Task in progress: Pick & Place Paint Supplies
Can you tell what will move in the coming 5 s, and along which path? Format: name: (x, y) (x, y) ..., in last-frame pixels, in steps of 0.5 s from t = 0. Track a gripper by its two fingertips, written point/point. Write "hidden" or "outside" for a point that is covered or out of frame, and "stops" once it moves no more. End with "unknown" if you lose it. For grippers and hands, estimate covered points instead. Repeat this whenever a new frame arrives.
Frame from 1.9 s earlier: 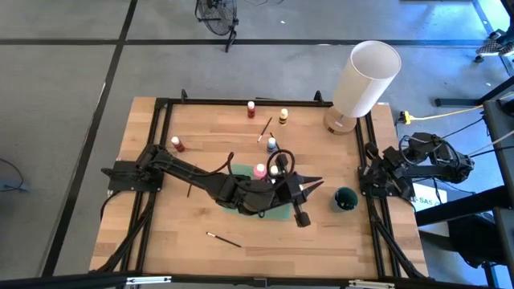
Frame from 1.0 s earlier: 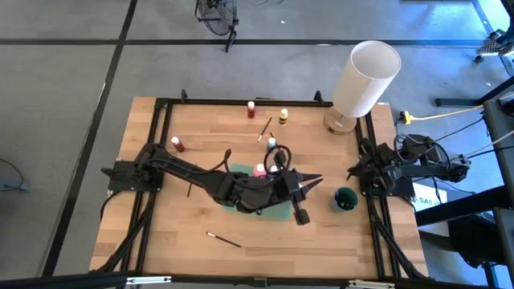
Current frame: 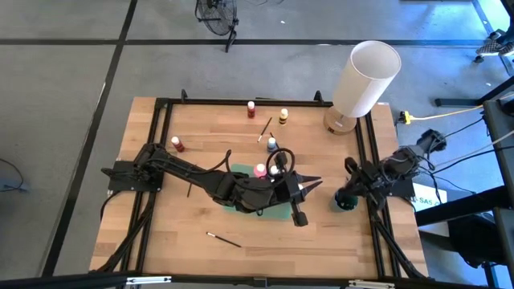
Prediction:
robot's left gripper: (321, 178)/(322, 180) (322, 183)/(322, 185) (322, 184)/(323, 187) (323, 180)/(324, 183) (326, 181)/(326, 183) (321, 181)/(322, 184) (305, 160)/(306, 162) (298, 144)/(300, 151) (290, 127)/(289, 134) (282, 124)/(279, 129) (283, 124)/(279, 128)
robot's right gripper: (340, 194)/(339, 193) (339, 192)/(338, 191) (338, 196)/(337, 195) (339, 198)/(337, 195) (340, 196)/(338, 193) (356, 190)/(353, 187) (382, 188)/(376, 183) (385, 162)/(376, 148) (379, 148)/(372, 135) (371, 141)/(367, 130) (371, 132)/(366, 123)

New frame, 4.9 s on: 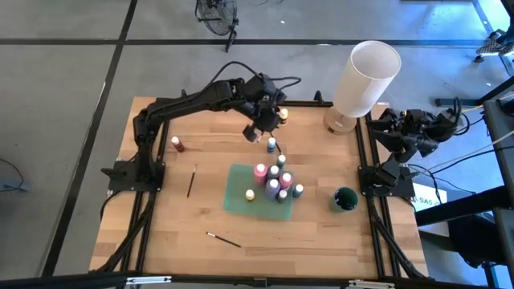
robot's left gripper: (282, 123)/(279, 127) (281, 119)/(278, 124) (256, 102)/(257, 108) (238, 111)/(241, 116) (206, 103)/(210, 108) (184, 89)/(189, 94) (187, 93)/(191, 98) (184, 87)/(189, 92) (178, 87)/(182, 92) (173, 87)/(177, 92) (173, 90)/(177, 95)
robot's right gripper: (371, 132)/(367, 123) (371, 141)/(367, 130) (370, 144)/(367, 131) (366, 151)/(366, 137) (330, 142)/(340, 133) (286, 142)/(298, 134) (286, 144)/(297, 137) (282, 152)/(293, 145) (278, 159)/(289, 152) (277, 162)/(288, 154) (275, 163)/(285, 155)

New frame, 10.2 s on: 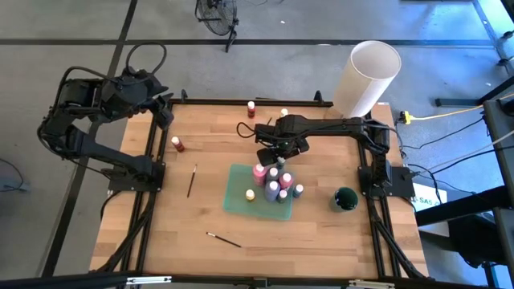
robot's left gripper: (168, 89)/(172, 94) (168, 89)/(172, 94) (169, 91)/(173, 96) (169, 91)/(173, 96) (155, 76)/(160, 81) (140, 75)/(145, 81) (129, 77)/(134, 83) (132, 79)/(136, 85) stops

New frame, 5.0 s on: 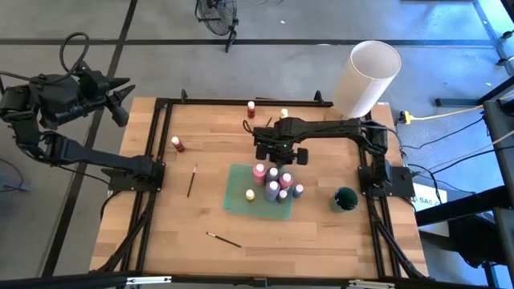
robot's left gripper: (132, 80)/(137, 86) (132, 80)/(137, 86) (125, 81)/(130, 86) (153, 97)/(154, 105) (154, 98)/(156, 106) (146, 99)/(147, 107) (146, 101)/(147, 109) (146, 100)/(148, 108) (146, 100)/(147, 108) (139, 102)/(140, 110) (131, 105)/(131, 112)

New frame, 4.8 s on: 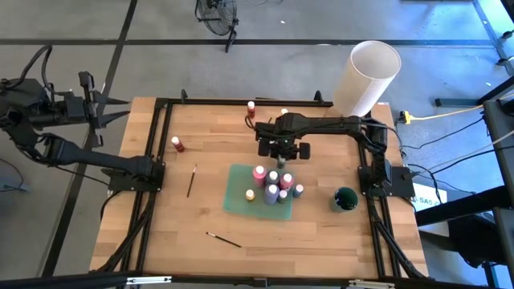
dark green paint bottle: (281, 161) (286, 159) (290, 147) (278, 159) hidden hidden hidden hidden hidden hidden hidden
robot's right gripper: (279, 159)/(285, 159) (283, 157)/(289, 157) (289, 144)/(296, 144) (282, 149)/(288, 148) (285, 201)/(291, 198) (276, 212)/(283, 209) (284, 211)/(290, 207) (284, 204)/(290, 200) (281, 207)/(286, 203) (279, 211)/(284, 208) (277, 212)/(283, 208)

